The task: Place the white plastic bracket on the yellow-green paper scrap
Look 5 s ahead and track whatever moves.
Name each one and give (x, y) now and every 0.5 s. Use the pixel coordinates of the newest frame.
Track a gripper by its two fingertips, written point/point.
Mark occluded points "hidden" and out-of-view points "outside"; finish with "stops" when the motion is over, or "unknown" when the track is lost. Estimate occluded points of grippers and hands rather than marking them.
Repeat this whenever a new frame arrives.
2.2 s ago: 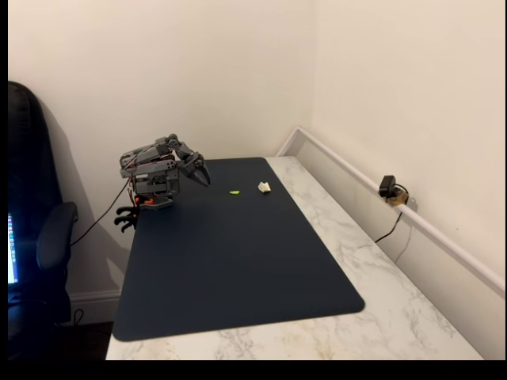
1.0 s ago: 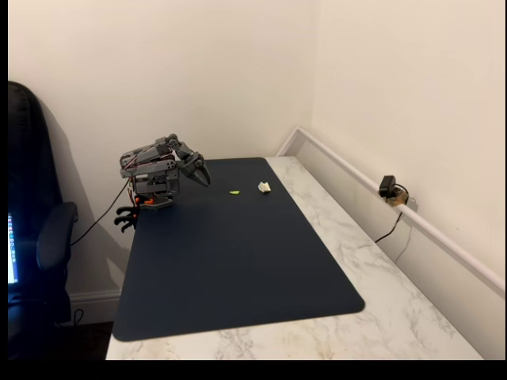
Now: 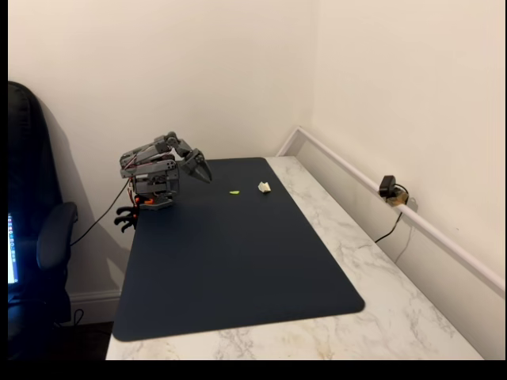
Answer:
white plastic bracket: (265, 188) (265, 188) (265, 188) (265, 188) (265, 188) (265, 188) (265, 188) (265, 188) (262, 188) (255, 189) (248, 190)
grey robot gripper: (209, 183)/(212, 180) (216, 162)/(219, 160) (226, 165)/(232, 162) (236, 168)/(245, 164) (244, 173)/(256, 168) (249, 180)/(263, 173) (253, 185)/(268, 176) (254, 190)/(268, 181) (253, 193)/(267, 184) (249, 194)/(263, 186) (244, 195)/(257, 187)

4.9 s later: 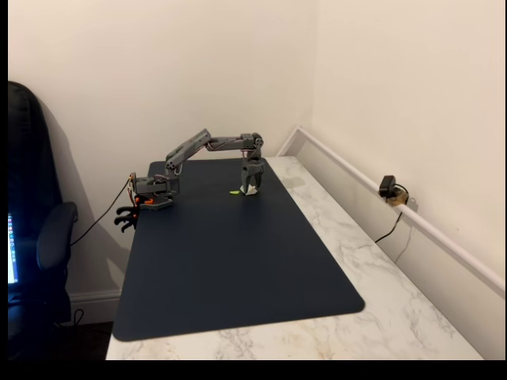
white plastic bracket: (249, 190) (247, 191) (244, 194) (245, 193) (246, 193) (246, 193) (246, 193) (245, 193) (245, 191) (250, 179) (246, 163)
grey robot gripper: (245, 195)/(258, 187) (242, 194)/(252, 188) (243, 191)/(249, 187) (245, 189)/(251, 189) (243, 187)/(253, 187) (237, 188)/(252, 181) (236, 195)/(251, 188) (240, 199)/(251, 193) (244, 196)/(251, 192) (248, 184)/(257, 180) (243, 167)/(253, 163)

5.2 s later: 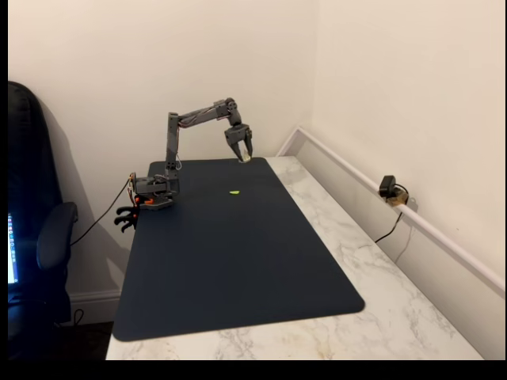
white plastic bracket: (245, 157) (237, 170) (236, 179) (235, 186) stops
grey robot gripper: (242, 161)/(251, 156) (234, 175)/(243, 171) (233, 183)/(242, 179) (232, 190)/(242, 186) (234, 186)/(243, 181) (232, 181)/(238, 176) (226, 178)/(229, 175) (220, 178)/(222, 176) (216, 182)/(217, 179) stops

